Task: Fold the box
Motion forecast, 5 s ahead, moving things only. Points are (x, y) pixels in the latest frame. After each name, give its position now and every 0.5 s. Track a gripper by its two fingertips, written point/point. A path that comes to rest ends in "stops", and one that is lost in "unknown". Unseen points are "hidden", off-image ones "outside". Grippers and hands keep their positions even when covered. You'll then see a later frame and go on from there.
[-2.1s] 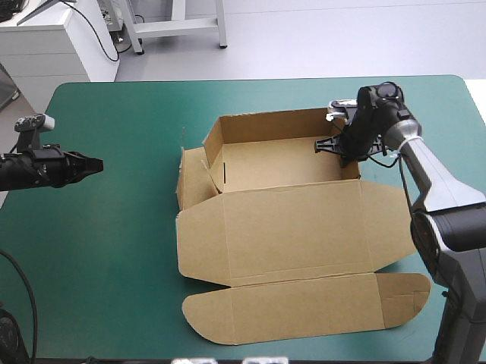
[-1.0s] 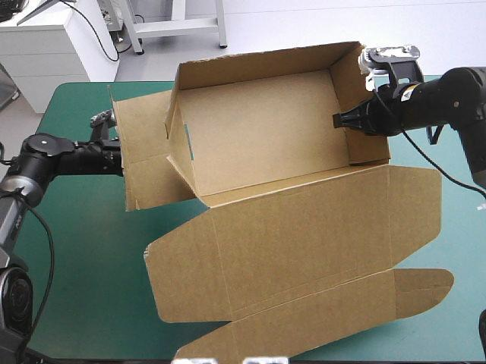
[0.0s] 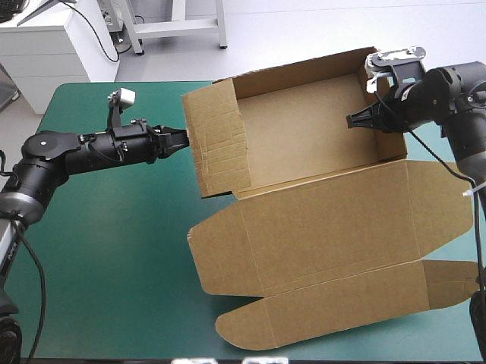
brown cardboard box: (320, 198) (323, 197) (315, 193) (307, 189) (297, 185) (334, 197) (325, 198) (314, 198) (307, 192) (306, 186) (306, 182)
left gripper: (205, 134)/(205, 140) (207, 138)/(207, 144) (207, 132)/(207, 138) (207, 126)/(208, 132) (213, 118)/(213, 126) (207, 128)/(207, 135) (144, 126)/(145, 133) (114, 137)/(115, 143) (131, 145)/(131, 150) (160, 144)/(160, 150) (183, 144)/(183, 149)
right gripper: (374, 127)/(380, 127) (377, 127)/(383, 127) (375, 125)/(381, 124) (371, 122)/(377, 121) (363, 121)/(369, 120) (384, 123)/(390, 122) (382, 125)/(388, 124) (379, 127)/(385, 126) (376, 125)/(382, 124) (370, 119)/(376, 118) (365, 115)/(371, 115)

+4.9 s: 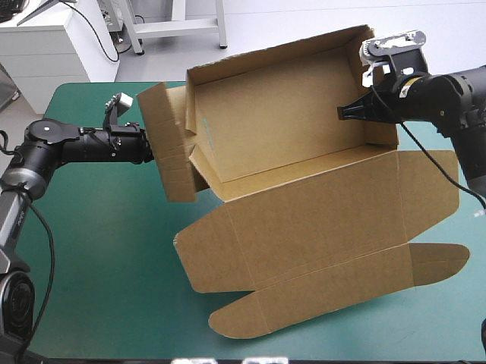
brown cardboard box: (305, 181) (309, 182) (313, 184) (312, 184) (308, 184) (308, 183) (304, 187) (300, 191) (303, 193) (293, 195) (288, 224)
left gripper: (180, 144)/(180, 149) (189, 142)/(189, 148) (197, 140)/(197, 146) (202, 134)/(202, 140) (205, 125)/(205, 132) (212, 124)/(213, 132) (212, 129)/(211, 135) (213, 133)/(210, 139) (211, 136)/(206, 142) (207, 136)/(200, 139) (215, 153)/(209, 153)
right gripper: (365, 115)/(371, 115) (366, 115)/(372, 115) (366, 115)/(372, 115) (365, 115)/(371, 114) (363, 115)/(369, 114) (361, 114)/(367, 113) (353, 116)/(359, 115) (345, 118)/(351, 117) (344, 119)/(350, 118) (348, 126)/(354, 126) (345, 157)/(351, 157)

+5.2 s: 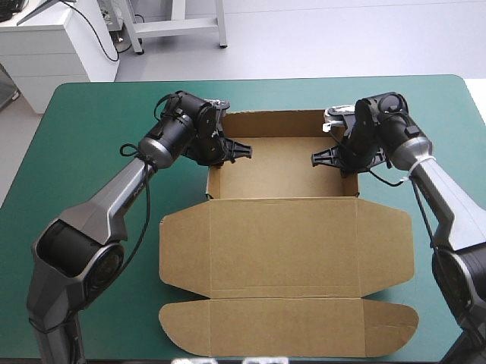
brown cardboard box: (286, 238) (285, 240) (284, 241) (284, 242) (284, 242) (284, 242) (293, 236) (372, 213) (433, 209) (442, 212) (443, 213)
left gripper: (219, 161)/(213, 161) (224, 160)/(213, 159) (229, 158)/(213, 157) (225, 141)/(201, 138) (196, 157)/(166, 147) (163, 231)/(136, 214) (137, 297)/(119, 266) (115, 330)/(105, 283) (111, 334)/(102, 284) stops
right gripper: (344, 172)/(349, 172) (337, 173)/(352, 172) (330, 174)/(355, 172) (330, 163)/(362, 161) (333, 160)/(365, 159) (330, 176)/(361, 176) (342, 174)/(358, 174) (438, 154)/(444, 155) outside outside outside

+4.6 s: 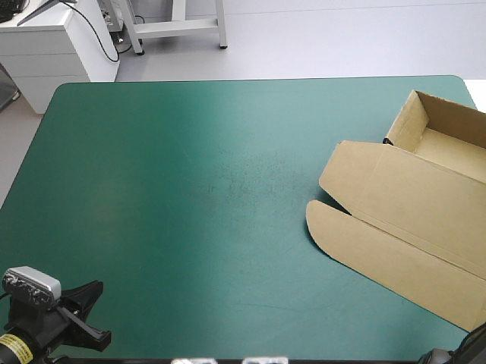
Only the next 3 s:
left gripper: (111, 334)/(102, 283) (112, 336)/(104, 285) (110, 340)/(104, 286) (103, 346)/(98, 284) (99, 354)/(95, 287) stops
right gripper: outside outside (388, 163)/(420, 153) (379, 250)/(400, 212) (391, 306)/(413, 250) (393, 321)/(415, 262) (392, 322)/(415, 264)

